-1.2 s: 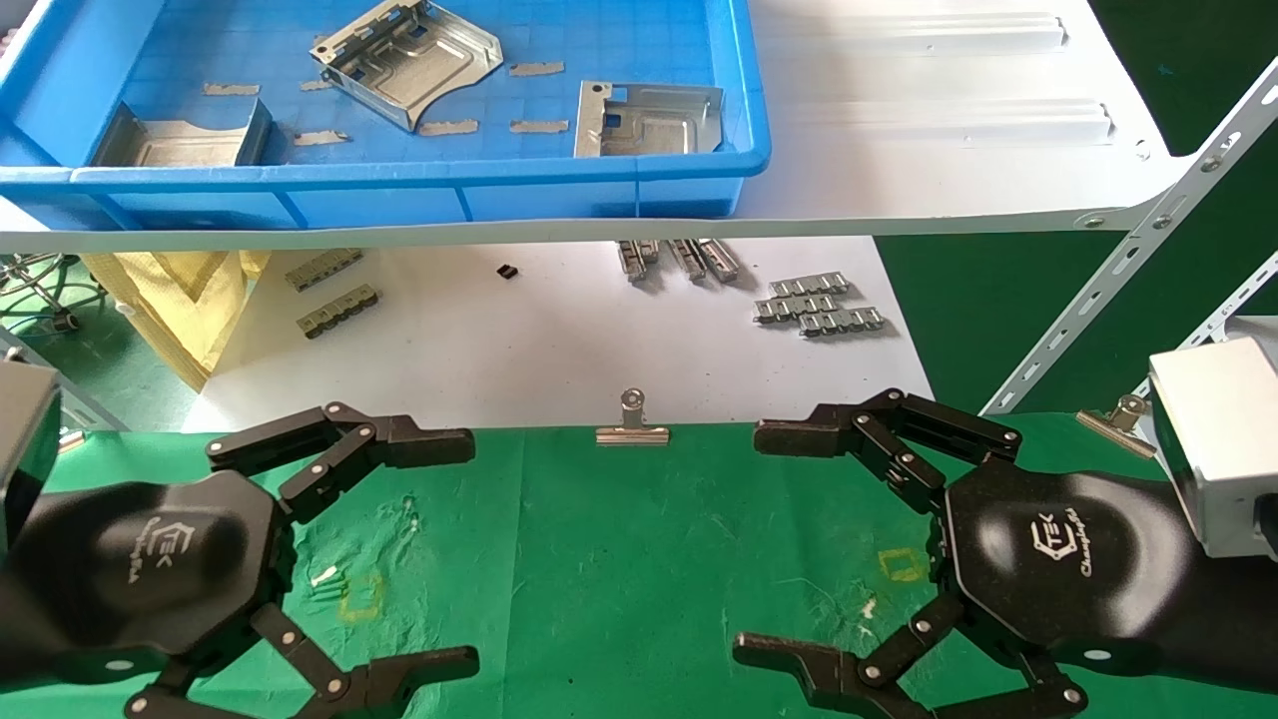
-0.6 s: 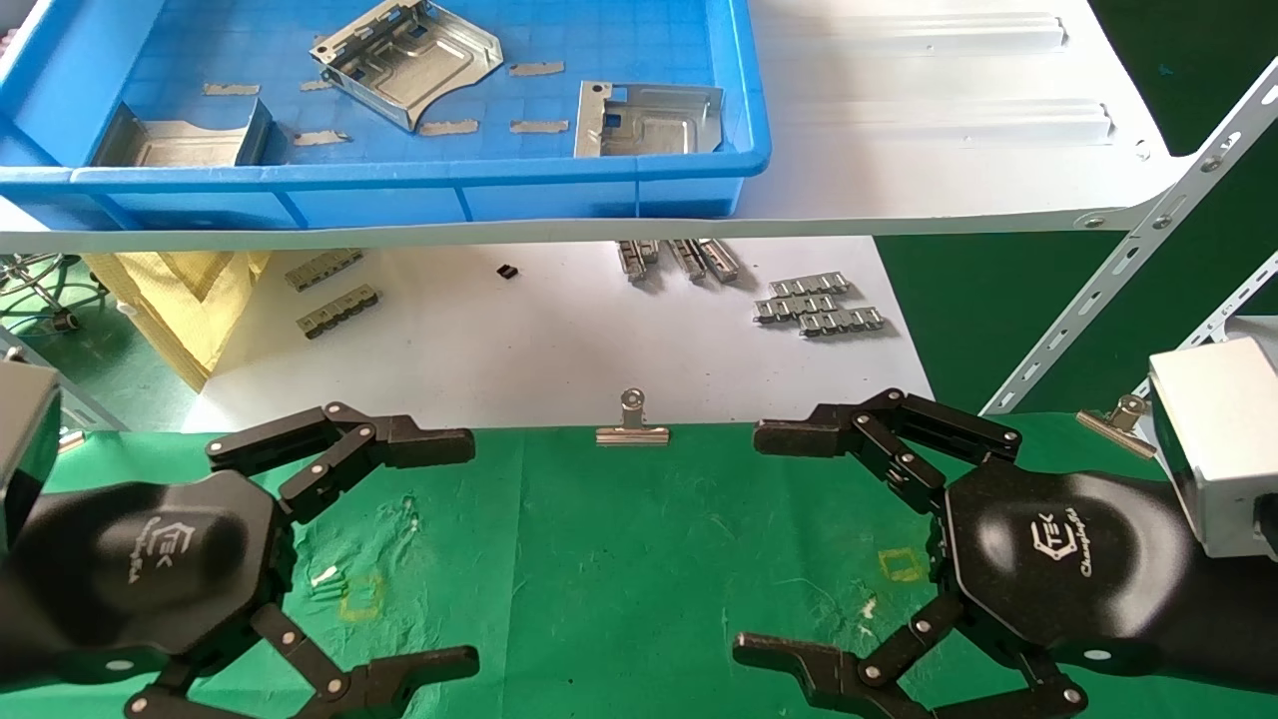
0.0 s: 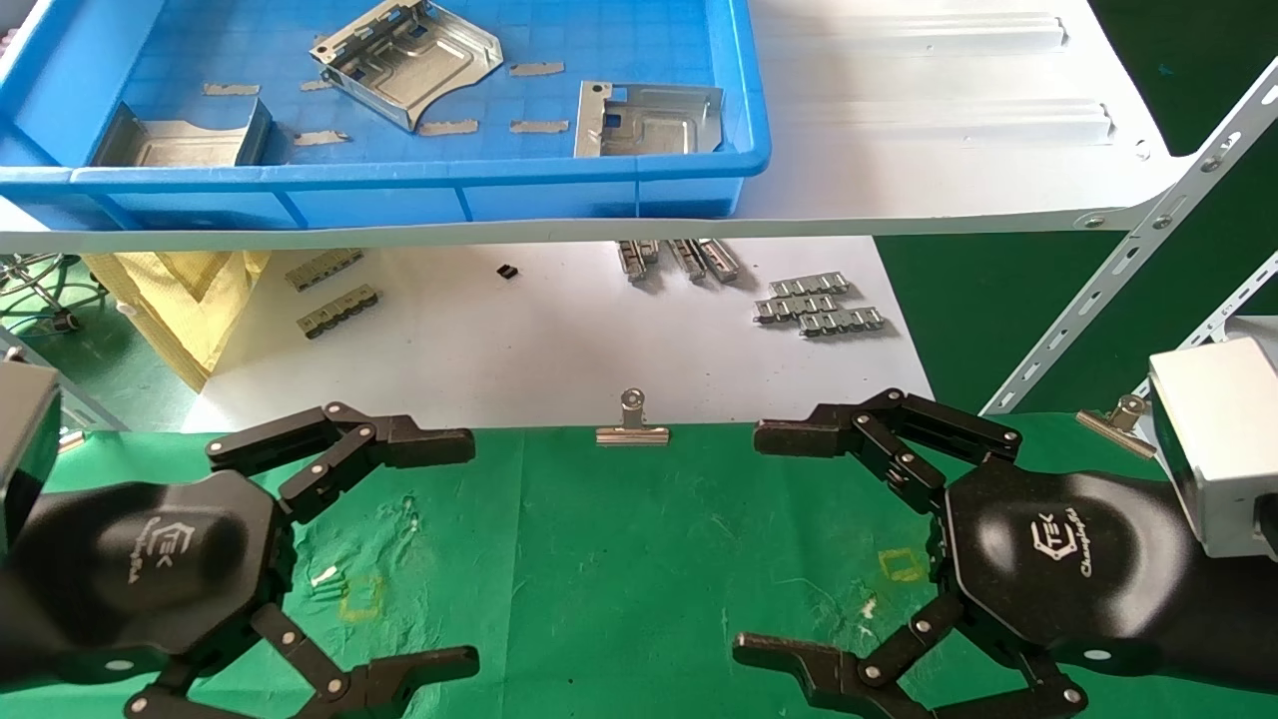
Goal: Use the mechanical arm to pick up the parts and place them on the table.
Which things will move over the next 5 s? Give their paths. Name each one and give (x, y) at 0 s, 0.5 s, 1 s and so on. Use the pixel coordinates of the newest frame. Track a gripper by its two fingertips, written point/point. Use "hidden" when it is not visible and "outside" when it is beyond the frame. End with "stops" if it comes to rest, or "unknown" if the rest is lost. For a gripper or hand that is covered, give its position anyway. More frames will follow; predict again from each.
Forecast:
stamped metal bracket: (407, 60) (407, 60) (407, 60) (407, 60) (407, 60) (407, 60) (407, 60) (407, 60) (407, 57) (403, 45) (406, 29)
robot's left gripper: (472, 634)/(467, 455) (472, 634)/(467, 455) (472, 634)/(467, 455) (472, 634)/(467, 455) (472, 634)/(467, 455) (483, 546)/(467, 384) (522, 107)/(464, 13) (443, 7)/outside (415, 29)/outside (393, 29)/(349, 1) (376, 2)/outside
robot's right gripper: (750, 654)/(754, 441) (747, 651)/(752, 443) (732, 624)/(738, 459) (714, 572)/(718, 499) (711, 542)/(712, 525) (711, 539)/(712, 528) (711, 539)/(712, 528) (711, 541)/(712, 526) (713, 565)/(716, 504) (728, 616)/(734, 465) (746, 648)/(751, 445)

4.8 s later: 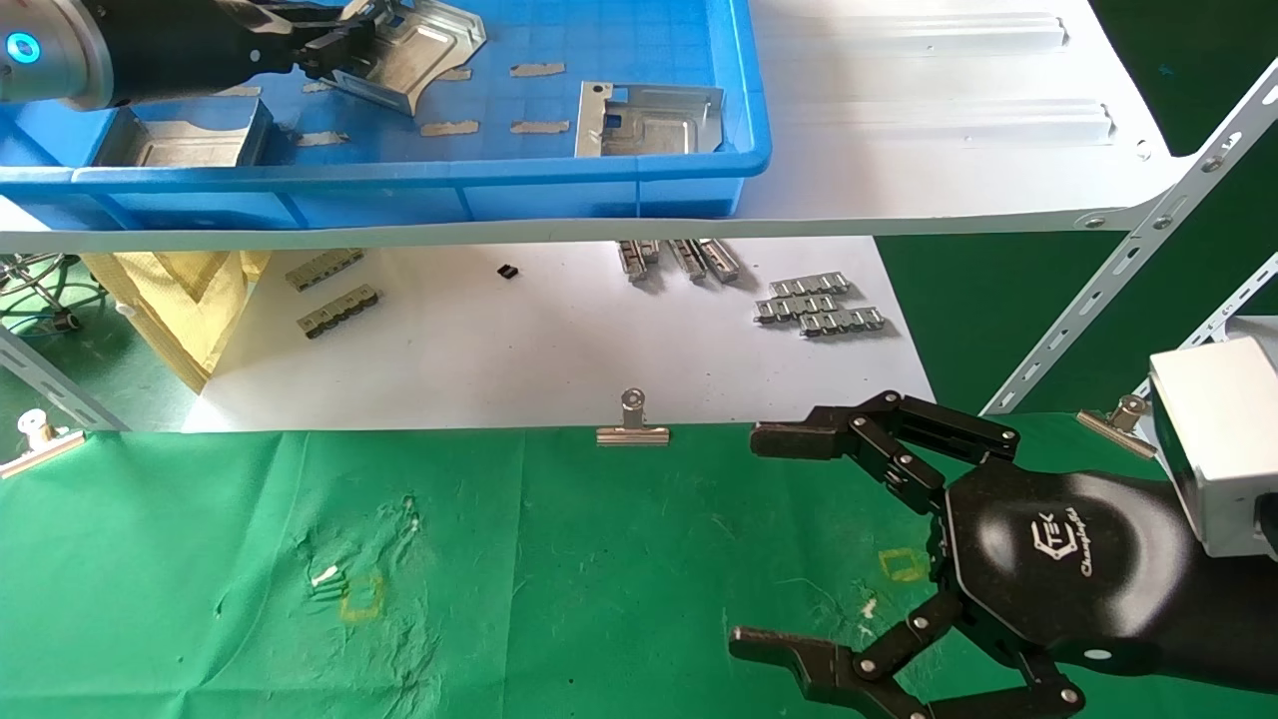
stamped metal bracket: (401, 44) (413, 6) (499, 164) (428, 352) (371, 563) (362, 594) stops
robot's left gripper: (379, 22)/(355, 7) outside (435, 37)/(428, 20) (396, 338)/(393, 321) (375, 513)/(376, 499) (373, 526)/(375, 509) (382, 467)/(373, 425) (378, 472)/(357, 396) (399, 478)/(373, 380) (424, 487)/(400, 377) (447, 523)/(429, 393)

